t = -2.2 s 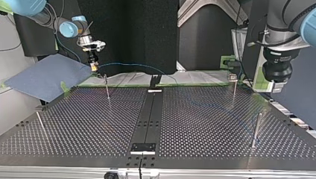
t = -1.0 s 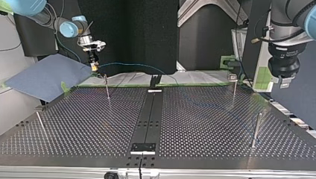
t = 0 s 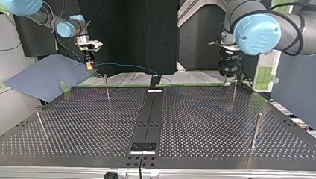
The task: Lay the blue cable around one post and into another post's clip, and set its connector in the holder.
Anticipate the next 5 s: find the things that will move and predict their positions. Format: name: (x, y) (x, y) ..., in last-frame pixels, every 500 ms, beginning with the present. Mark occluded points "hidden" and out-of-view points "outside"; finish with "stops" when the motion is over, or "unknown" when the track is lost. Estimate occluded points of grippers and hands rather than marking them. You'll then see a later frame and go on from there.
robot's left gripper: (225, 79) (201, 68) (181, 64) (158, 70) (141, 70) (129, 61) (130, 69) (137, 62) (136, 61) (141, 58) (150, 46)

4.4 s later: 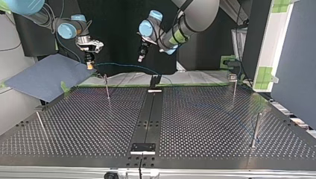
robot's left gripper: (140, 59) (148, 48) (146, 50) (141, 57) (140, 59) (140, 63) (137, 64) (138, 66) (140, 69) stops

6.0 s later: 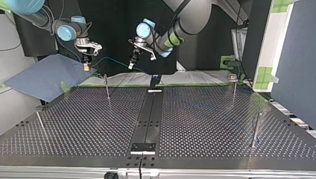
blue cable: (171, 95) (168, 95) (165, 95) (165, 95) (164, 96) (164, 97) (164, 98) (163, 100) (164, 101) stops
robot's left gripper: (130, 68) (124, 69) (121, 68) (119, 69) (118, 69) (117, 73) (119, 74) (120, 77) (122, 80) (121, 80) (117, 77)
robot's right gripper: (88, 67) (81, 69) (75, 70) (70, 72) (68, 72) stops

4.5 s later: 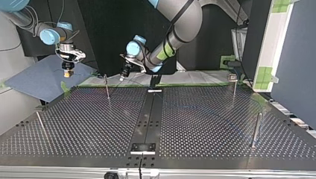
robot's left gripper: (121, 80) (117, 77) (118, 73) (117, 74) (119, 67) (111, 66) (113, 65) (116, 66) stops

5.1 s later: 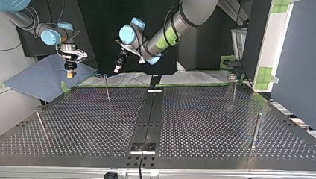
robot's left gripper: (116, 69) (120, 74) (123, 77) (127, 76) (133, 72) (141, 66) (149, 61) (157, 53) (162, 41) (161, 44) (166, 45)

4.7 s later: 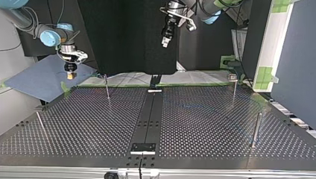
blue cable: (164, 100) (164, 100) (164, 101) (162, 101) (160, 99) (157, 94) stops
robot's left gripper: (164, 44) (167, 45) (168, 45) (168, 44) (168, 44) (169, 45) (170, 45) (172, 45) stops
robot's right gripper: (72, 76) (70, 78) (70, 79) (66, 83) (50, 91) (35, 94) (43, 91) (41, 97) (38, 103) (37, 99) (39, 101)

